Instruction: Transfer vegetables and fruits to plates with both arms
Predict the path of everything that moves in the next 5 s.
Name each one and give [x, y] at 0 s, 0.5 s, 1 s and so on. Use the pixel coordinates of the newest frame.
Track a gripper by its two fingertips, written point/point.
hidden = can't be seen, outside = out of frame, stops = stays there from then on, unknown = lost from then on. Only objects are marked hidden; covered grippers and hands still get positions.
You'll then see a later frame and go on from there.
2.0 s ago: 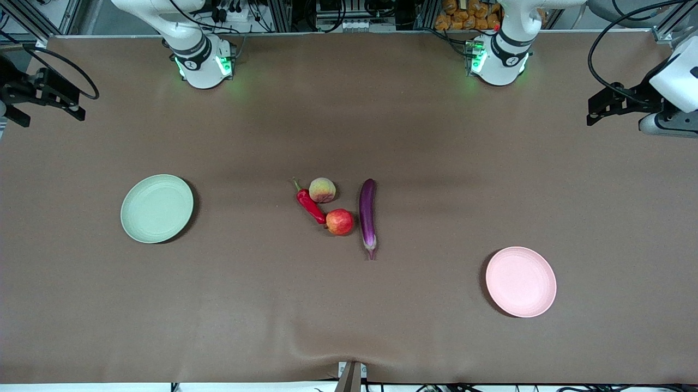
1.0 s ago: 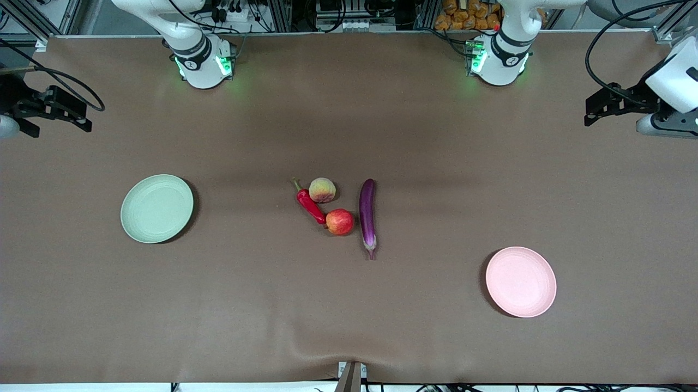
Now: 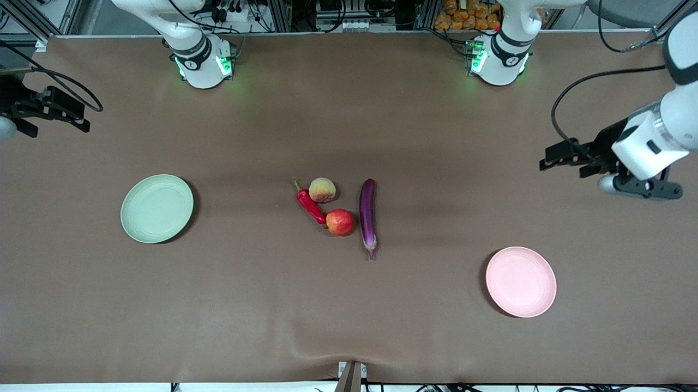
purple eggplant: [368, 217] [368, 217] [368, 217] [368, 217] [368, 217] [368, 217] [368, 217] [368, 217] [368, 217] [373, 227] [441, 250]
robot's left gripper: [542, 167]/[579, 173] [491, 222]/[514, 224] [435, 237]/[456, 237] [377, 215]/[405, 217] [373, 195]/[406, 195] [363, 188]/[394, 188] [359, 195]/[388, 195] [354, 206]/[382, 206] [356, 209]/[380, 209] [360, 220]/[372, 220] [410, 240]/[424, 238]
robot's right gripper: [39, 133]/[88, 128] [37, 133]/[85, 128] [31, 134]/[79, 130] [32, 134]/[81, 129] [30, 133]/[79, 129] [29, 133]/[77, 129] [28, 133]/[77, 129] [27, 133]/[76, 129] [31, 133]/[79, 129] [32, 135]/[81, 131] [67, 166]/[110, 162]

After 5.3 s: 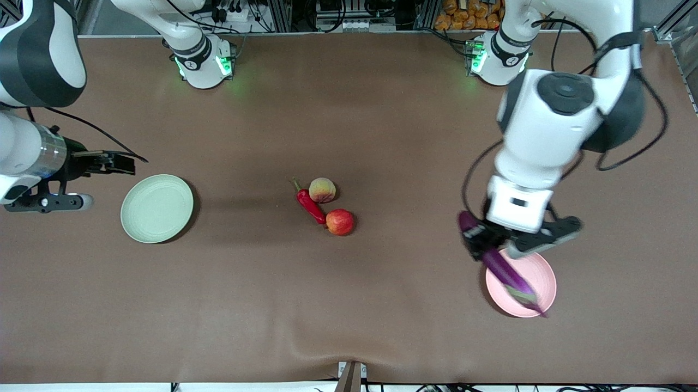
purple eggplant: [501, 265] [559, 287] [552, 292] [533, 282] [521, 272] stops
red pomegranate: [340, 222] [340, 222] [340, 222] [340, 222] [340, 223] [340, 226] [325, 229] [240, 232] [179, 210] [163, 199] [158, 190]
robot's left gripper: [474, 258]/[488, 253] [551, 284]/[564, 278] [539, 282]/[554, 282] [522, 269]/[535, 273] [514, 265]/[529, 270] [507, 267]/[539, 279] [515, 274]/[552, 286] [522, 272]/[563, 282] [471, 270]/[506, 268] [387, 243]/[418, 235] [333, 232]/[359, 222]
robot's right gripper: [91, 172]/[132, 170] [176, 189]/[209, 197] [287, 209]/[313, 225] [324, 216]/[346, 234] [334, 209]/[357, 225] [331, 211]/[352, 226] [326, 219]/[345, 233] [228, 224]/[251, 238] [165, 204]/[189, 213] [149, 192]/[173, 195] [139, 187]/[162, 189]

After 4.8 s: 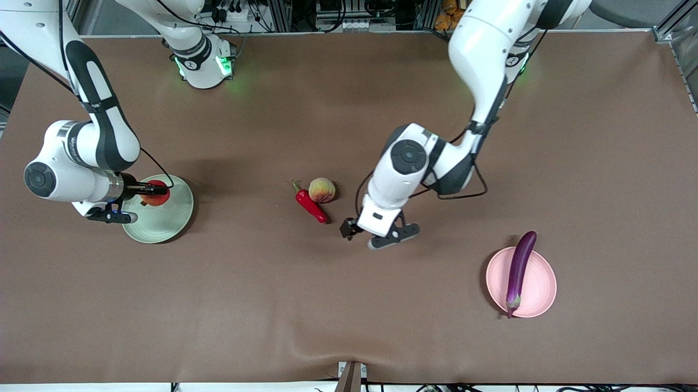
red chili pepper: [311, 205] [311, 205] [311, 205] [311, 205] [309, 207] [325, 222] [367, 245] [435, 260] [493, 267] [531, 273] [547, 285]
robot's left gripper: [350, 238]/[378, 228] [310, 215]/[336, 206] [308, 222]/[332, 213] [303, 219]/[327, 212] [307, 216]/[316, 214] [301, 233]/[310, 231] [351, 260]/[359, 254] [449, 277]/[457, 269] [503, 283]/[514, 278] [526, 286]/[538, 285] [550, 296]/[563, 298]
robot's right gripper: [142, 188]/[164, 190] [137, 186]/[163, 189] [128, 196]/[157, 197] [144, 194]/[173, 199] [168, 193]/[194, 203] [175, 192]/[201, 203] [236, 181]/[263, 194] [297, 170]/[322, 186] [301, 171]/[324, 186] [302, 183]/[324, 199] [305, 188]/[322, 201]

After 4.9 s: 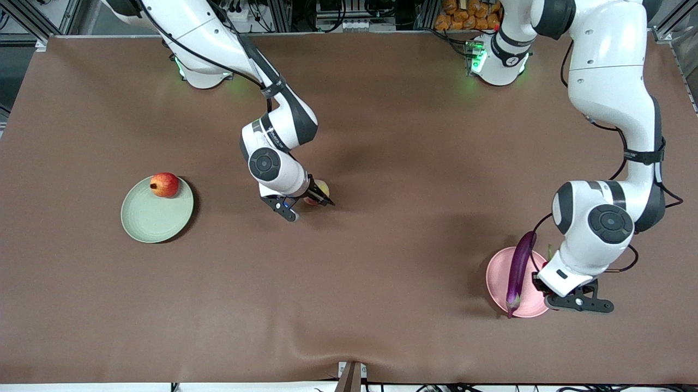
red chili pepper: [548, 283] [546, 291] [544, 292] [541, 295] stops
yellow-pink peach: [316, 193] [285, 204] [184, 218] [170, 216] [165, 215] [174, 212] [173, 216] [170, 219] stops
robot's left gripper: [545, 294]/[558, 296] [542, 301]/[555, 304] [535, 300]/[549, 303] [525, 295]/[559, 303] [526, 293]/[562, 301] [537, 245]/[575, 250] [553, 179]/[592, 184] [590, 152]/[636, 155] [594, 126]/[641, 125] [583, 126]/[629, 130] [589, 130]/[636, 134]
robot's right gripper: [305, 186]/[323, 199] [274, 199]/[295, 211] [166, 216]/[189, 223] [143, 214]/[165, 218] [149, 215]/[173, 219] [128, 220]/[156, 225] [83, 204]/[120, 205] [51, 152]/[95, 150] [36, 120]/[85, 118] [50, 113]/[98, 112] [47, 116]/[96, 111]

